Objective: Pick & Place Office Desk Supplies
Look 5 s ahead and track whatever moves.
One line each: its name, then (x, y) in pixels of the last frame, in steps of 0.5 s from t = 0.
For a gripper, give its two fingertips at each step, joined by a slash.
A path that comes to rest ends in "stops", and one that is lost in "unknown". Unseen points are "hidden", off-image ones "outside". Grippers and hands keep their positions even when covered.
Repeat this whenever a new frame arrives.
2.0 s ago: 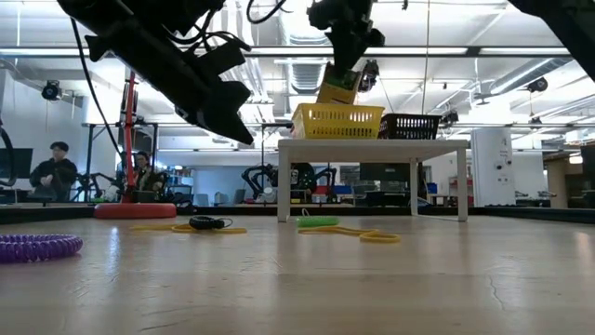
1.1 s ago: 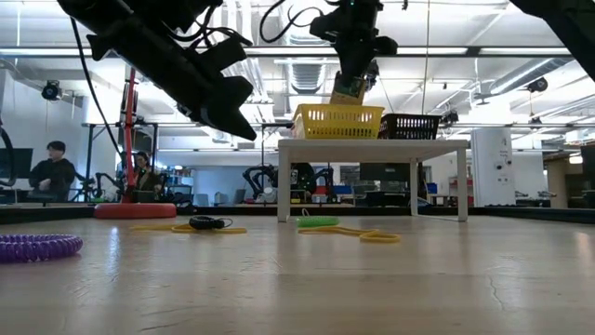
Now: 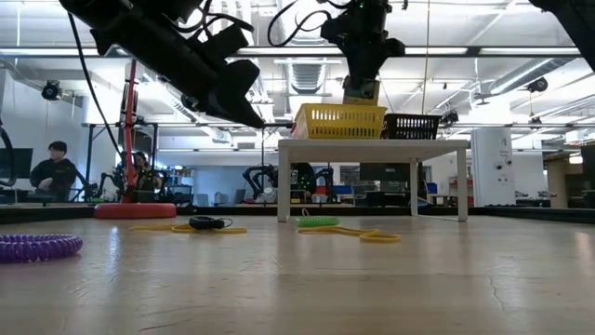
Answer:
yellow and green cardboard box: (360, 100) (338, 117) (338, 117) (331, 120) (325, 122) (324, 122) (324, 122) hidden hidden hidden hidden
robot's left gripper: (262, 124)/(262, 124) (262, 124)/(262, 124) (262, 117)/(262, 117) (261, 118)/(262, 118) (263, 116)/(263, 116) (269, 110)/(269, 110) (270, 108)/(270, 108) (271, 106)/(271, 106) (262, 95)/(263, 95) stops
robot's right gripper: (357, 89)/(363, 90) (316, 80)/(325, 85) (352, 60)/(351, 65) (337, 101)/(337, 101) (321, 104)/(321, 104) (321, 104)/(321, 104) (333, 118)/(333, 118) (335, 107)/(335, 108) (322, 121)/(322, 121) (323, 126)/(323, 126) (320, 127)/(320, 127)

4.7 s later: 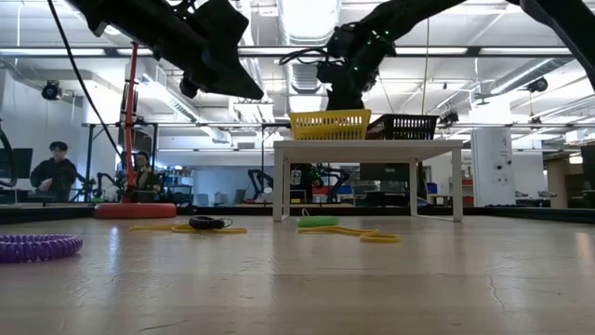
robot's right gripper: (323, 126)/(323, 126) (322, 131)/(322, 131) (325, 127)/(325, 127) (325, 122)/(325, 122) (316, 139)/(316, 139) (319, 131)/(319, 132) (320, 124)/(320, 124) (330, 76)/(330, 76) (420, 85)/(420, 85) (488, 71)/(488, 72) outside

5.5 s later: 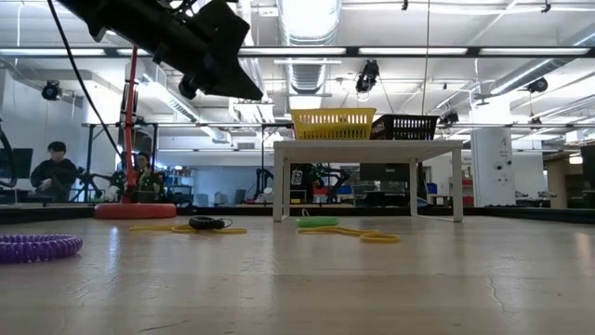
robot's left gripper: (261, 96)/(261, 96) (262, 96)/(262, 96) (260, 99)/(261, 99) (254, 111)/(255, 111) stops
robot's right gripper: outside outside (508, 89)/(508, 89) (384, 48)/(384, 48) (385, 93)/(385, 93) (395, 108)/(397, 108) (377, 73)/(379, 79) (374, 120)/(373, 125) (326, 209)/(333, 205) (319, 217)/(324, 215) (320, 220)/(321, 220)

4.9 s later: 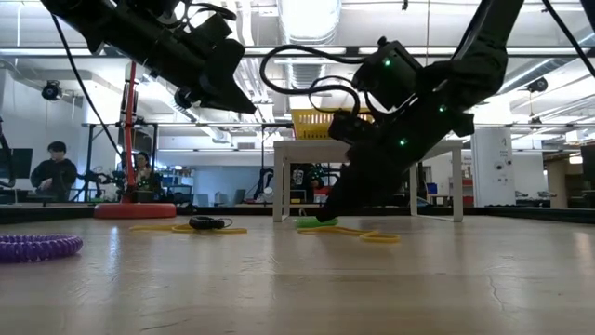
green coil keychain: (317, 221) (331, 223) (331, 223) (332, 223) (334, 220) (329, 149) (339, 113) (346, 110) (336, 111) (329, 86) (325, 87)
robot's left gripper: (255, 111)/(255, 111) (257, 116)/(257, 116) (251, 128)/(251, 128) (250, 131)/(250, 131) (250, 131)/(250, 131) (276, 117)/(276, 113) (329, 120)/(331, 100) (346, 111)/(344, 93) (339, 122)/(339, 120) (319, 88)/(319, 86) (315, 84)/(316, 84)
robot's right gripper: (320, 219)/(321, 219) (319, 203)/(319, 203) (330, 188)/(331, 190) (333, 219)/(341, 219) (328, 224)/(330, 225) (302, 144)/(303, 144) (329, 98)/(329, 97) (338, 96)/(339, 96) (347, 93)/(348, 93) (412, 120)/(415, 120) (406, 139)/(411, 138)

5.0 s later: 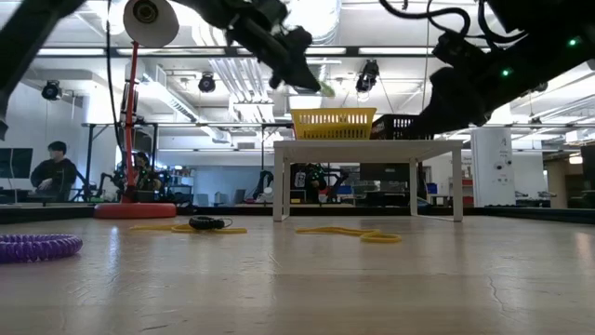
robot's left gripper: (316, 88)/(316, 88) (305, 128)/(305, 128) (312, 122)/(312, 121) (309, 114)/(314, 109) (266, 129)/(266, 129) (276, 150)/(276, 150) (284, 146)/(284, 146) (292, 142)/(292, 142) (292, 141)/(292, 141) (292, 125)/(292, 125) (306, 131)/(306, 131)
robot's right gripper: (405, 137)/(410, 137) (399, 129)/(405, 130) (399, 129)/(405, 131) (399, 130)/(404, 132) (400, 130)/(405, 132) (396, 40)/(398, 48) (414, 102)/(421, 103) (420, 126)/(426, 128) (422, 124)/(428, 127) (426, 98)/(432, 102) (427, 80)/(432, 86)

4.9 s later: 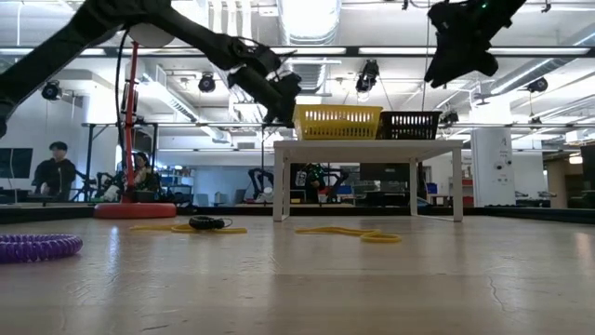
yellow rubber band: (351, 234) (351, 234) (351, 234) (351, 234) (351, 234) (351, 234) (351, 234) (372, 213) (399, 134) (396, 82) (398, 112)
robot's left gripper: (306, 126)/(306, 126) (307, 134)/(307, 134) (309, 130)/(309, 130) (309, 78)/(309, 78) (265, 87)/(265, 87) (223, 160)/(223, 160) (221, 165)/(221, 165) (228, 156)/(228, 156) (231, 151)/(231, 151) stops
robot's right gripper: (425, 83)/(431, 88) (427, 85)/(431, 92) (425, 83)/(430, 90) (428, 106)/(430, 113) (397, 82)/(393, 92) (367, 170)/(366, 176) (342, 235)/(346, 231) (387, 243)/(387, 243) (386, 81)/(386, 81) (387, 62)/(387, 62) (403, 109)/(404, 109)

